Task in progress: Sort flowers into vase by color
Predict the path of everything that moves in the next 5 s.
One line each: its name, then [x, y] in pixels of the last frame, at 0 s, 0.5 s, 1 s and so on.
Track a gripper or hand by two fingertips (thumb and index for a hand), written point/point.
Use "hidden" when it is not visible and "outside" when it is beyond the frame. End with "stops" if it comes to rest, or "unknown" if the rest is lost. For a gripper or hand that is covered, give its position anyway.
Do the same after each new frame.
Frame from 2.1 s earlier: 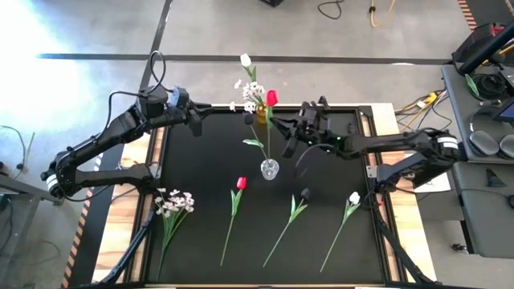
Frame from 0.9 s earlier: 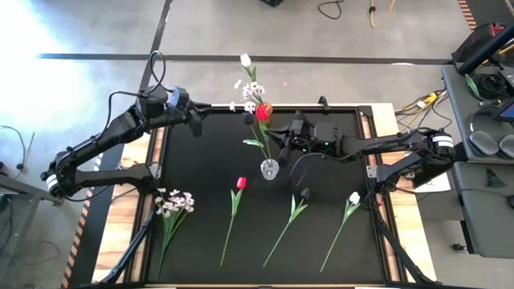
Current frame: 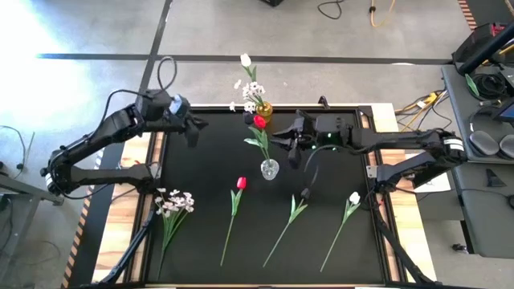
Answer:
bunch of small white flowers: [172, 223] [172, 223] [172, 223] [172, 223] [172, 223] [172, 223] [173, 223] [186, 221] [208, 169] [222, 107] [247, 84]
robot's left gripper: [207, 123]/[208, 124] [205, 171]/[205, 171] [188, 221]/[188, 221] [170, 231]/[172, 232] [164, 235]/[173, 238] [162, 238]/[169, 240] [164, 237]/[169, 239] [177, 235]/[178, 235] [204, 189]/[204, 189] [223, 129]/[223, 129] [249, 108]/[249, 108]
robot's right gripper: [271, 140]/[273, 135] [284, 128]/[284, 128] [293, 135]/[293, 135] [296, 132]/[296, 132] [295, 132]/[295, 132] [295, 132]/[295, 132] [295, 130]/[295, 130] [294, 129]/[294, 129] [294, 131]/[294, 131] [292, 122]/[292, 120] [276, 114]/[277, 107]

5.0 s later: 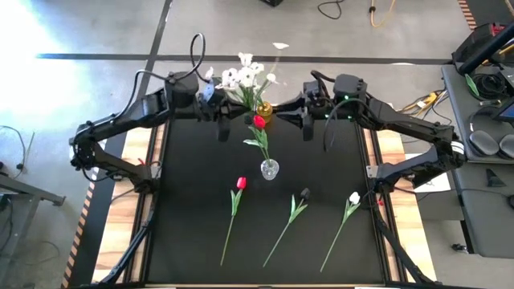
bunch of small white flowers: [247, 84] [244, 69] [243, 65] [246, 57] [258, 42] [265, 42] [273, 57] [280, 68] [276, 73] [273, 79] [269, 85]
operator's hand: outside outside outside outside outside [292, 287]/[288, 278] [293, 280]/[291, 271] [294, 268]/[293, 259] [288, 260]/[286, 252] stops
robot's left gripper: [249, 108]/[249, 108] [247, 95]/[247, 95] [245, 95]/[245, 95] [244, 88]/[245, 90] [243, 82]/[245, 89] [242, 81]/[243, 89] [214, 81]/[217, 88] [200, 77]/[203, 84] [202, 79]/[205, 86] stops
robot's right gripper: [276, 114]/[277, 107] [252, 94]/[255, 84] [234, 87]/[237, 78] [237, 76]/[237, 76] [250, 55]/[250, 54] [258, 51]/[258, 51] [266, 64]/[266, 64] [270, 71]/[270, 71] [266, 75]/[266, 75] [264, 81]/[264, 80] [262, 86]/[264, 81]

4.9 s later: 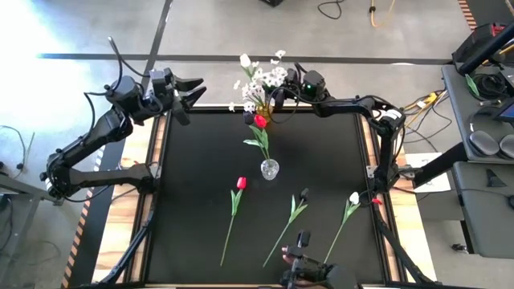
bunch of small white flowers: [269, 85] [269, 87] [271, 88] [268, 89] [265, 91] [266, 92] [270, 93] [271, 96] [272, 99] stops
operator's hand: [285, 258]/[284, 249] [290, 262]/[289, 253] [299, 266]/[299, 255] [304, 268]/[303, 260] [310, 270]/[310, 263] [325, 277]/[325, 271] [339, 287]/[340, 282] outside outside outside outside
robot's left gripper: [203, 81]/[206, 87] [204, 81]/[207, 88] [204, 83]/[208, 90] [205, 86]/[209, 93] [206, 88]/[209, 95] [206, 89]/[209, 96] [209, 102]/[211, 107] [206, 122]/[206, 122] [200, 122]/[200, 122] [204, 125]/[204, 125] [204, 125]/[204, 125]
robot's right gripper: [262, 85]/[264, 81] [263, 87]/[266, 82] [267, 88]/[271, 80] [268, 84]/[273, 75] [268, 77]/[273, 68] [273, 67]/[279, 57] [285, 73]/[287, 69] [273, 139]/[273, 139] [283, 181]/[283, 181] [303, 199]/[310, 201] [302, 200]/[307, 202]

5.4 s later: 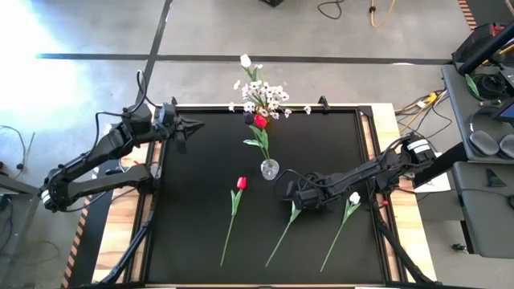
black tulip: [289, 222] [286, 189] [284, 155] [280, 135] [277, 136] [275, 138] stops
robot's right gripper: [301, 198]/[304, 199] [286, 175]/[286, 175] [285, 126]/[285, 126] [287, 114]/[287, 114] [282, 115]/[282, 115] [281, 116]/[281, 116] [274, 119]/[275, 119] [266, 127]/[273, 125] [261, 134]/[273, 129] [264, 133]/[278, 126] [265, 143]/[280, 137]

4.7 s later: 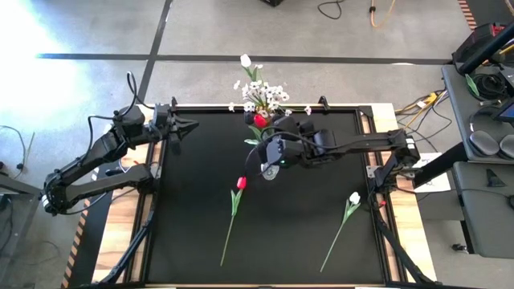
white tulip: [342, 226] [342, 226] [342, 226] [342, 226] [341, 226] [341, 226] [321, 182] [336, 79] [310, 44] [279, 45] [268, 59]
mixed flower bouquet: hidden hidden hidden hidden hidden hidden hidden hidden [116, 8] hidden [183, 16]
operator's hand: outside outside outside outside outside outside outside outside [333, 247]/[333, 238] [312, 249]/[312, 240] [296, 256]/[299, 246]
robot's left gripper: [199, 123]/[199, 123] [199, 123]/[199, 123] [200, 125]/[200, 125] [202, 128]/[202, 128] [202, 129]/[202, 129] [202, 130]/[202, 130] [202, 127]/[202, 127] [202, 118]/[202, 118] [199, 112]/[199, 112] stops
robot's right gripper: [266, 133]/[280, 126] [263, 146]/[278, 140] [304, 189]/[305, 189] [337, 217]/[338, 217] [341, 216]/[350, 219] [342, 217]/[348, 218] [324, 183]/[324, 183] [338, 78]/[338, 78] [315, 29]/[315, 29] [280, 41]/[280, 41] [267, 54]/[267, 54]

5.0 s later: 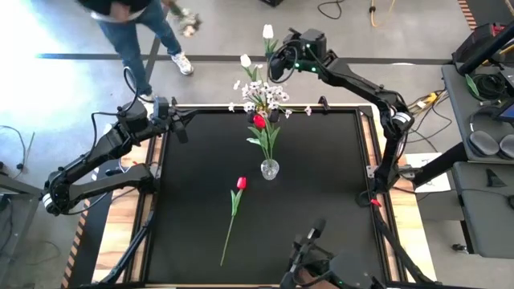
white tulip: [268, 59] [263, 64] [263, 70] [263, 75] [259, 71] stops
mixed flower bouquet: [183, 16] [163, 3] [174, 12] [186, 22] [198, 27] [192, 15] [184, 13] [195, 18] [173, 34] [158, 52] [166, 71]
operator's hand: [296, 256]/[299, 246] [289, 257]/[293, 247] [290, 259]/[293, 250] [290, 261]/[292, 252] [296, 262]/[298, 253] [294, 260]/[297, 250] [280, 248]/[283, 234] [278, 245]/[279, 227] [280, 245]/[281, 226] [280, 241]/[281, 222] [280, 241]/[281, 221]
bystander's left hand: [128, 14]/[124, 21] [70, 80]/[68, 85] [81, 72]/[80, 77] [92, 63]/[91, 69] [120, 53]/[117, 58] outside [115, 71]/[113, 79] [119, 66]/[117, 74] [101, 90]/[101, 96] [86, 116]/[87, 121] [81, 124]/[81, 130]
bystander's right hand: [167, 3]/[171, 5] outside outside [171, 10]/[175, 11] [184, 15]/[189, 15] [178, 5]/[182, 5] [170, 2]/[174, 3] [179, 7]/[183, 8] [157, 24]/[162, 25] [142, 40]/[146, 41] [150, 58]/[155, 58]
robot's right gripper: [267, 54]/[267, 54] [262, 57]/[262, 57] [263, 64]/[263, 64] [262, 69]/[264, 66] [264, 65]/[268, 61] [265, 51]/[268, 49] [252, 39]/[252, 39] [252, 34]/[252, 34] [255, 42]/[255, 41] [259, 40]/[259, 40] [256, 32]/[256, 32]

